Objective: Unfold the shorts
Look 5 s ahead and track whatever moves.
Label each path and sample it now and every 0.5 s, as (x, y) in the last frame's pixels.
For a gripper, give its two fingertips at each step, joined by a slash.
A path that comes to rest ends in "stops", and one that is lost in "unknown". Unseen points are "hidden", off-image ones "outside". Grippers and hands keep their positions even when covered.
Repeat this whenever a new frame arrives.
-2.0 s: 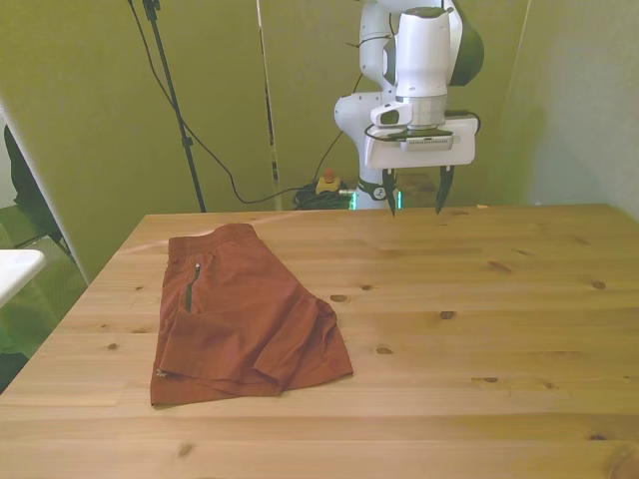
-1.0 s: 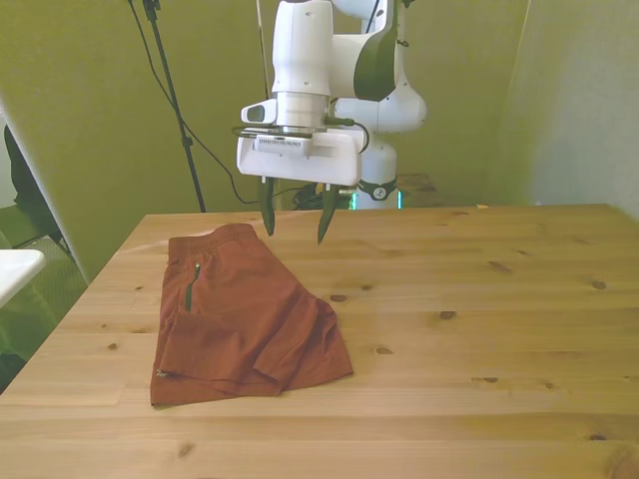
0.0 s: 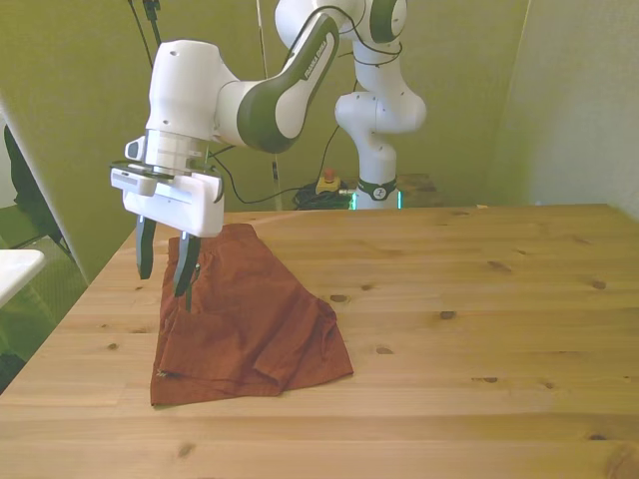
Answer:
rust-orange shorts: (241, 323) (241, 323) (241, 323) (241, 323) (241, 323) (241, 322) (246, 323) (273, 323) (295, 334) (318, 345) (340, 355)
gripper: (150, 272)/(180, 289) (156, 315)/(187, 332) (171, 330)/(203, 346) (181, 338)/(203, 349) (192, 345)/(199, 348) (204, 336)/(204, 336) (299, 296)/(299, 296) (384, 285)/(384, 285) (479, 297)/(479, 297) (512, 341)/(515, 342) (490, 312)/(515, 318)

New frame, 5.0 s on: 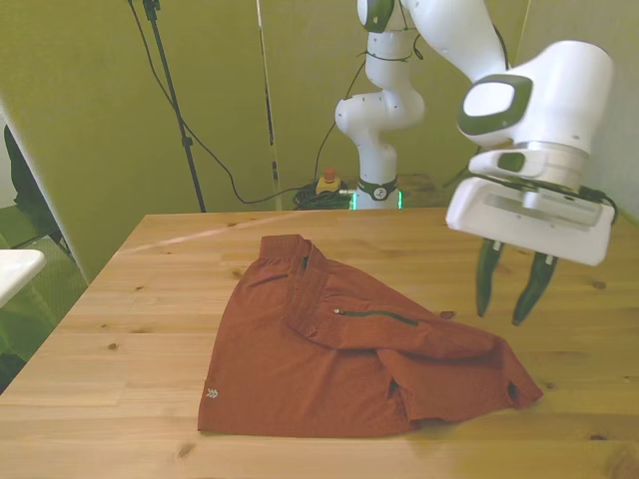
rust-orange shorts: (340, 355) (340, 355) (340, 355) (340, 355) (340, 355) (340, 355) (340, 355) (339, 355) (340, 353) (352, 347) (363, 341)
gripper: (490, 312)/(515, 318) (344, 273)/(392, 279) (291, 293)/(341, 289) (277, 298)/(327, 293) (270, 322)/(318, 311) (280, 331)/(327, 318) (288, 331)/(315, 323) (296, 325)/(303, 323) (354, 282)/(354, 282) (423, 235)/(423, 235) (430, 239)/(430, 239)

